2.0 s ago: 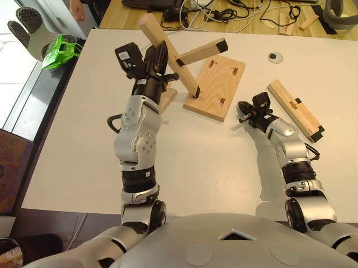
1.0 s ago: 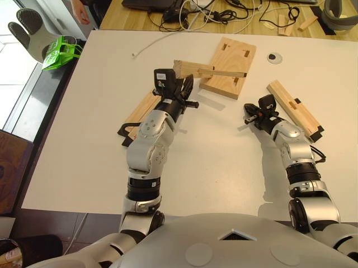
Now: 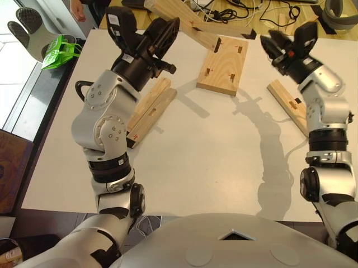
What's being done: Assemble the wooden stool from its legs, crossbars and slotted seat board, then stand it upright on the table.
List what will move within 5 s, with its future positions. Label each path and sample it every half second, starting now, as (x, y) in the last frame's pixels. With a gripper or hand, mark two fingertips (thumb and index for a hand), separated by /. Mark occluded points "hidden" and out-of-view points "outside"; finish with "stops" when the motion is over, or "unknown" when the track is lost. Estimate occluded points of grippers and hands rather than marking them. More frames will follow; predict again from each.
wooden leg with attached crossbar: (193, 24) (217, 52) (220, 70) (222, 84) (218, 99) (216, 101) (213, 99) (173, 51) (164, 21) (179, 17) (170, 7)
left gripper: (166, 20)/(178, 18) (190, 44)/(204, 49) (201, 52)/(213, 60) (210, 61)/(220, 69) (216, 74)/(226, 82) (216, 77)/(226, 85) (213, 77)/(223, 85) outside outside outside outside
right gripper: (270, 30)/(261, 36) (237, 6)/(233, 10) (209, 21)/(206, 24) (196, 40)/(194, 43) (204, 63)/(202, 66) (204, 66)/(202, 69) (201, 64)/(198, 67) (224, 66)/(222, 69) (202, 68)/(201, 71) (184, 58)/(183, 61) (220, 60)/(219, 63)

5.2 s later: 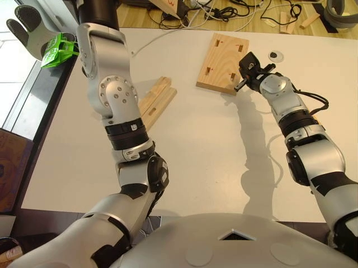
wooden leg with attached crossbar: (162, 3) (166, 6) (166, 13) (171, 25) (192, 41) (204, 55) (204, 60) (199, 60) (196, 63) (199, 68) (207, 71)
slotted wooden seat board: (223, 64) (218, 73) (216, 84) (216, 90) (216, 90) (216, 90) (216, 91) (218, 93) (218, 94) (220, 95) (223, 97)
left gripper: outside outside outside (142, 2)/(157, 2) (175, 16)/(191, 17) (191, 33)/(207, 35) (192, 39)/(209, 43) (185, 42)/(201, 45) (182, 45)/(199, 47) (186, 50)/(202, 52) (195, 52)/(211, 55)
right gripper: (241, 66)/(239, 69) (226, 85)/(225, 87) (215, 113)/(214, 115) (218, 133)/(218, 135) (222, 131)/(221, 134) (219, 130)/(219, 132) (219, 129)/(219, 131) (218, 128)/(218, 130) (217, 128)/(217, 130) (217, 128)/(217, 130) (230, 113)/(230, 115)

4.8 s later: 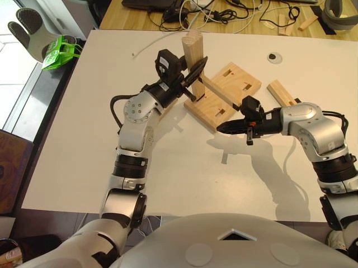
wooden leg with attached crossbar: (204, 72) (213, 69) (206, 64) (206, 64) (212, 73) (211, 71) (207, 69) (208, 67) (209, 65) (212, 66) (209, 74)
left gripper: (191, 54)/(207, 56) (202, 50)/(218, 54) (193, 44)/(209, 47) (194, 45)/(209, 49) (200, 54)/(216, 58) (198, 52)/(214, 56) (192, 50)/(207, 53) (193, 48)/(209, 51) (195, 46)/(210, 50) (200, 48)/(215, 52) (197, 55)/(212, 58)
right gripper: (217, 128)/(217, 130) (249, 90)/(249, 93) (268, 56)/(266, 59) (235, 94)/(233, 97) (236, 94)/(234, 96) (234, 96)/(232, 98) (232, 97)/(230, 99) stops

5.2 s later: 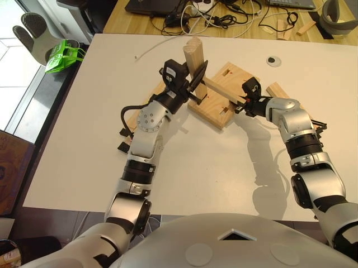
wooden leg with attached crossbar: (206, 76) (217, 69) (217, 69) (217, 69) (210, 76) (208, 117) (207, 133) (208, 139) (225, 159) stops
slotted wooden seat board: (224, 95) (225, 94) (225, 94) (225, 94) (224, 94) (224, 94) (224, 94) (225, 100) (257, 86) (253, 86) (250, 86)
left gripper: (192, 59)/(208, 60) (208, 50)/(222, 55) (205, 50)/(222, 59) (202, 46)/(224, 57) (200, 18)/(230, 26) (201, 5)/(233, 7) (193, 0)/(227, 0) (185, 0)/(218, 0) (182, 0)/(216, 0) (177, 0)/(212, 0) (174, 0)/(209, 0)
right gripper: (230, 99)/(229, 101) (230, 98)/(229, 100) (228, 99)/(227, 101) (227, 99)/(226, 101) (227, 99)/(226, 101) (227, 99)/(226, 101) (227, 99)/(225, 102) (226, 110)/(225, 112) (269, 95)/(268, 98) (257, 105)/(257, 114) (245, 116)/(247, 129)

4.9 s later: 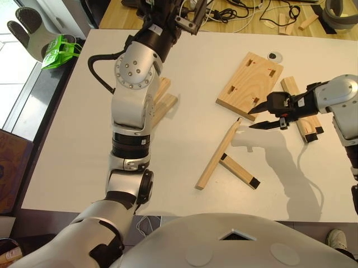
wooden leg with attached crossbar: (225, 159) (225, 159) (225, 159) (225, 159) (223, 156) (226, 164) (219, 145) (221, 90) (223, 48) (213, 51) (206, 54)
wooden leg marked 2: (144, 106) (144, 106) (144, 106) (144, 106) (144, 106) (36, 12) (26, 5) (14, 9) (32, 19) (68, 60) (112, 86)
left gripper: (173, 0)/(209, 0) (175, 0)/(210, 0) (177, 0)/(212, 0) (177, 0)/(212, 0) (173, 0)/(209, 0) (168, 0)/(203, 0) outside outside (114, 0)/(151, 0) (140, 0)/(172, 0) (163, 0)/(186, 0)
right gripper: (248, 113)/(248, 127) (236, 126)/(242, 140) (215, 120)/(225, 138) (224, 117)/(235, 135) (211, 127)/(222, 143) (226, 144)/(232, 151) (232, 129)/(233, 139) (239, 89)/(233, 101) (239, 62)/(230, 77) (227, 68)/(219, 84) (218, 72)/(211, 88)
hand on the left: outside outside outside outside (116, 42)/(126, 49) (49, 14)/(57, 23) (22, 3)/(21, 9) (17, 4)/(21, 10) (32, 16)/(36, 20) (70, 53)/(69, 65) (109, 72)/(114, 83)
hand on the right: outside outside outside outside outside (67, 2)/(76, 4) (45, 1)/(50, 5) (36, 2)/(41, 6) (38, 4)/(41, 13) outside (95, 22)/(101, 31)

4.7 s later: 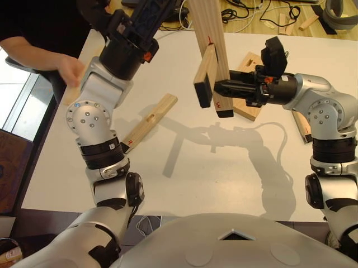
wooden leg with attached crossbar: (209, 51) (204, 56) (201, 64) (201, 73) (203, 85) (193, 69) (200, 61) (213, 57) (228, 52) (224, 45) (228, 52)
wooden leg marked 2: (83, 76) (131, 93) (129, 101) stops
wooden leg marked 4: (148, 123) (143, 130) (71, 61) (19, 7) (15, 2) (21, 4) (23, 7) (42, 27) (117, 99) stops
left gripper: (151, 0)/(180, 0) (171, 0)/(190, 0) (184, 0)/(199, 0) (182, 16)/(198, 19) (187, 39)/(202, 46) (174, 30)/(189, 35) (175, 31)/(189, 31) (185, 33)/(197, 30) (203, 24)/(216, 22) (200, 15)/(213, 13) (206, 21)/(220, 21)
right gripper: (222, 71)/(214, 87) (216, 73)/(209, 89) (213, 83)/(206, 99) (218, 92)/(212, 108) (222, 98)/(219, 114) (228, 117)/(226, 138) (236, 131)/(233, 154) (241, 140)/(237, 165) (237, 141)/(233, 166) (235, 140)/(230, 165) (234, 142)/(230, 166)
hand on the left: (85, 68)/(82, 83) (124, 75)/(136, 84) (69, 42)/(76, 54) (28, 5)/(34, 13) (26, 0)/(32, 3) (28, 3)/(31, 9) (27, 4)/(28, 13) (42, 19)/(45, 27) (116, 63)/(126, 63) (108, 26)/(116, 28) (74, 20)/(80, 16)
hand on the right: outside (95, 22)/(101, 31) (65, 14)/(69, 20) (40, 7)/(45, 10) (36, 2)/(46, 5) (40, 6)/(48, 12) (47, 13)/(50, 19) (61, 16)/(62, 20) (95, 5)/(103, 11) (96, 18)/(102, 24) (76, 11)/(81, 25)

